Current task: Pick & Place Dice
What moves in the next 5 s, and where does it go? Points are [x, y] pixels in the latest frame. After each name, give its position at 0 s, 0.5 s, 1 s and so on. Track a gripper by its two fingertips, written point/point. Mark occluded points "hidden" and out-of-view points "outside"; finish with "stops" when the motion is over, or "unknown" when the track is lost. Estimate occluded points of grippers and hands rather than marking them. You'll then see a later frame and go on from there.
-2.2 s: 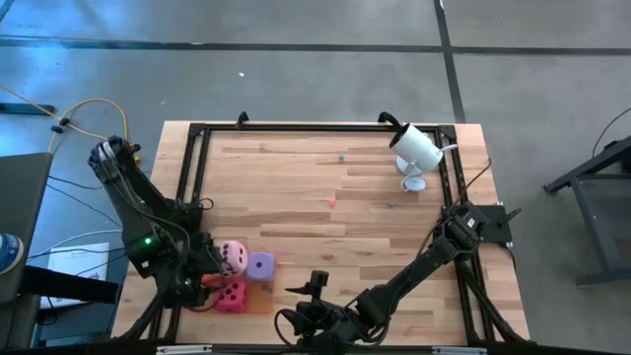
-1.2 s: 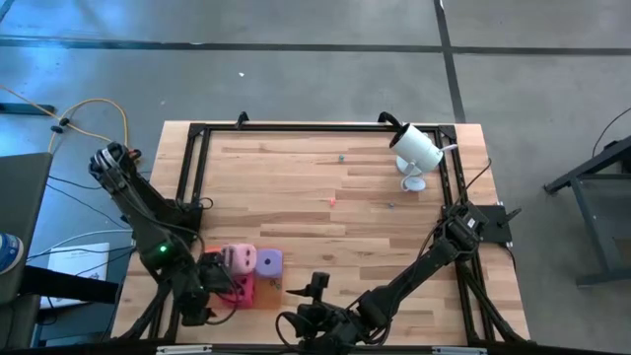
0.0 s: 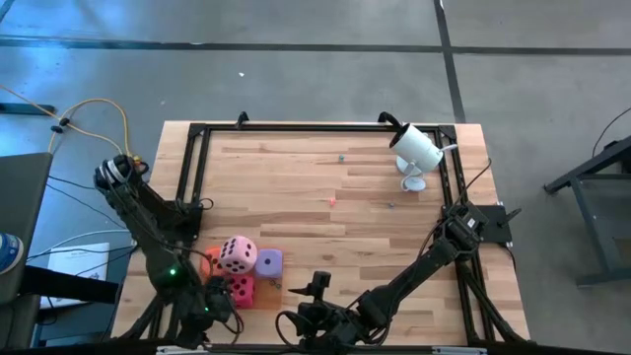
light pink die: [238, 255] [238, 255] [238, 255] [238, 255] [239, 256] [242, 258] [242, 258] [241, 261] [241, 275] [240, 288] [240, 294]
purple die: [269, 263] [269, 263] [269, 263] [269, 263] [270, 263] [270, 263] [270, 263] [270, 266] [270, 279] [269, 293] [269, 298]
magenta die: [238, 292] [238, 292] [229, 293] [220, 294] [218, 294] [219, 294] [219, 294] [218, 296] [216, 308] [213, 321] [212, 325]
orange die: [215, 262] [215, 262] [215, 262] [215, 262] [215, 262] [215, 262] [215, 262] [215, 265] [213, 277] [212, 289] [211, 294]
translucent orange tray: [241, 279] [241, 279] [241, 279] [241, 279] [241, 279] [241, 279] [241, 279] [240, 281] [239, 294] [238, 306] [238, 311]
robot's left gripper: [225, 312]/[210, 342] [231, 295]/[219, 325] [208, 298]/[202, 328] [197, 303]/[187, 334] [236, 258]/[230, 290] [237, 279]/[226, 310] [241, 289]/[225, 320] [235, 209]/[241, 237] [237, 226]/[239, 254] [238, 245]/[235, 274] [240, 246]/[236, 275]

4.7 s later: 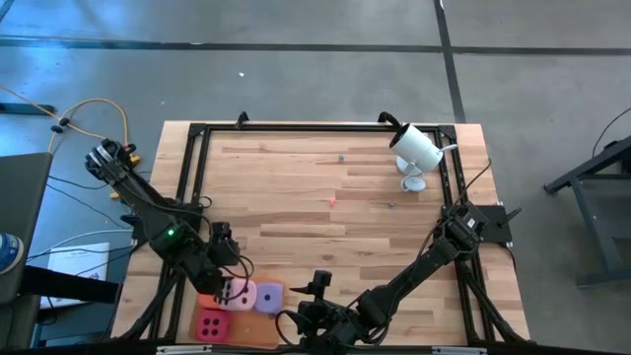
light pink die: [240, 294] [240, 293] [240, 293] [240, 295] [240, 299] [242, 302] [246, 303] [251, 305] [256, 293] [256, 282] [265, 270]
purple die: [269, 298] [269, 298] [269, 298] [270, 298] [271, 297] [272, 297] [274, 298] [276, 299] [274, 271] [268, 255] [278, 245]
magenta die: [212, 325] [212, 325] [212, 325] [212, 326] [213, 327] [216, 329] [220, 332] [225, 334] [253, 331] [271, 316] [281, 306]
orange die: [211, 294] [211, 294] [211, 294] [212, 293] [214, 291] [217, 291] [221, 295] [226, 298] [234, 305] [245, 298] [255, 294]
translucent orange tray: [238, 311] [238, 311] [238, 311] [239, 311] [240, 312] [243, 312] [247, 314] [252, 316] [263, 303] [270, 290] [278, 280]
robot's left gripper: [238, 248]/[234, 277] [239, 252]/[234, 282] [235, 274]/[223, 305] [236, 291]/[223, 322] [233, 313]/[215, 344] [237, 328]/outside [242, 327]/outside [246, 327]/outside [253, 325]/[232, 353] [262, 323]/[239, 349] [265, 316]/[243, 344]
robot's right gripper: [285, 309]/[290, 290] [286, 309]/[291, 289] [286, 308]/[291, 289] [286, 308]/[291, 289] [286, 308]/[291, 289] [286, 308]/[291, 289] [284, 309]/[288, 290] [281, 327]/[280, 309] [275, 283]/[279, 268] [274, 265]/[278, 251] [288, 258]/[293, 242]

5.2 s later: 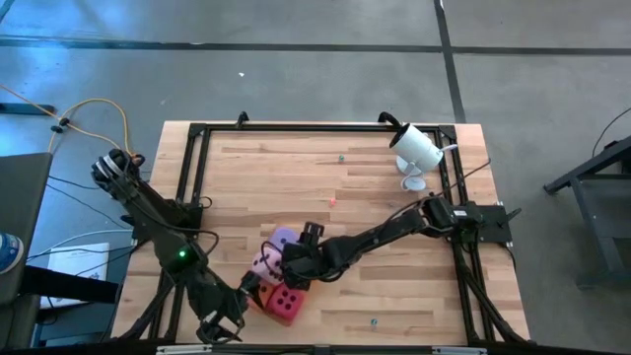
purple die: [283, 242] [284, 242] [284, 243] [284, 245] [283, 245] [276, 245] [271, 242] [269, 239] [272, 237] stops
magenta die: [285, 303] [283, 304] [282, 305] [281, 308] [278, 309] [271, 309] [267, 305] [266, 301] [267, 300] [265, 298] [264, 295]
orange die: [259, 293] [258, 292] [256, 295] [253, 298] [251, 299] [243, 298] [238, 292] [237, 289] [238, 286] stops
translucent orange tray: [282, 276] [282, 277] [281, 278] [279, 280] [277, 281] [270, 282] [267, 278] [265, 275] [267, 273] stops
robot's left gripper: [265, 312]/[243, 341] [273, 271]/[262, 301] [277, 262]/[270, 291] [280, 265]/[271, 293] [280, 268]/[269, 295] [274, 265]/[262, 294] [272, 252]/[266, 280] [272, 251]/[267, 278] [276, 251]/[271, 278] [278, 253]/[270, 281] [267, 231]/[264, 259]
robot's right gripper: [292, 256]/[297, 240] [291, 263]/[296, 246] [289, 280]/[293, 262] stops

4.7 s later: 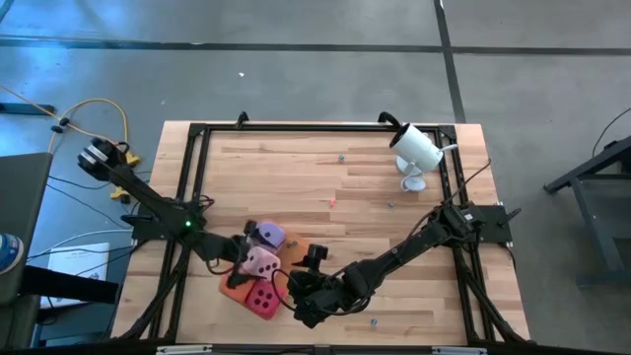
robot's left gripper: [277, 249]/[268, 278] [268, 234]/[266, 261] [280, 241]/[277, 268] [281, 246]/[274, 273] [271, 251]/[260, 280] [269, 264]/[254, 292] [270, 264]/[254, 293] [272, 261]/[256, 290] [272, 261]/[257, 289] [274, 261]/[257, 288] [277, 253]/[262, 282]
robot's right gripper: [287, 282]/[292, 264] [286, 282]/[291, 264] [286, 283]/[290, 265] [286, 283]/[291, 266] [299, 282]/[307, 265] [325, 303]/[334, 287] [313, 311]/[321, 294] [309, 306]/[317, 290] [340, 328]/[353, 317] [342, 339]/[354, 327] [366, 326]/[382, 321]

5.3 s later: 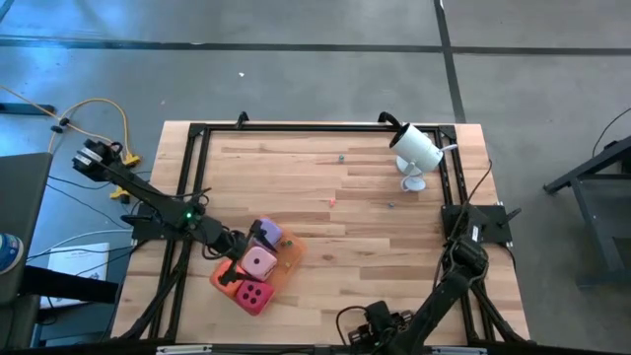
robot's left gripper: [278, 254]/[263, 282] [280, 261]/[263, 288] [280, 260]/[263, 288] [280, 260]/[263, 288] [280, 260]/[263, 288] [279, 264]/[261, 291] [275, 272]/[255, 298] stops
robot's right gripper: [367, 323]/[382, 317] [368, 321]/[383, 315] [369, 320]/[381, 315] [373, 319]/[376, 318] [363, 308]/[366, 306] [304, 268]/[306, 265] [285, 262]/[287, 258] [279, 261]/[286, 248] [274, 268]/[283, 251] [285, 266]/[294, 250] [327, 231]/[337, 218]

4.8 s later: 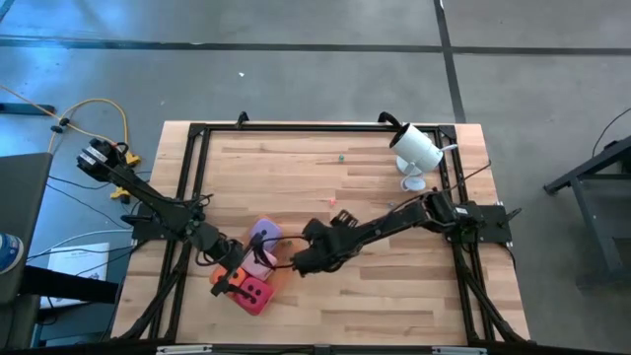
robot's left gripper: [274, 274]/[253, 300] [274, 273]/[254, 300] [263, 290]/[239, 315] [262, 289]/[240, 316] [273, 274]/[254, 302] [277, 266]/[261, 294] [284, 241]/[276, 271] [287, 234]/[284, 263] stops
robot's right gripper: [321, 239]/[331, 226] [326, 216]/[335, 203] [332, 212]/[341, 201] [345, 206]/[357, 196] [334, 209]/[344, 197] [329, 209]/[337, 197] [329, 212]/[338, 201] [331, 207]/[341, 198] [329, 205]/[339, 196] [330, 200]/[337, 194] [327, 203]/[333, 198]

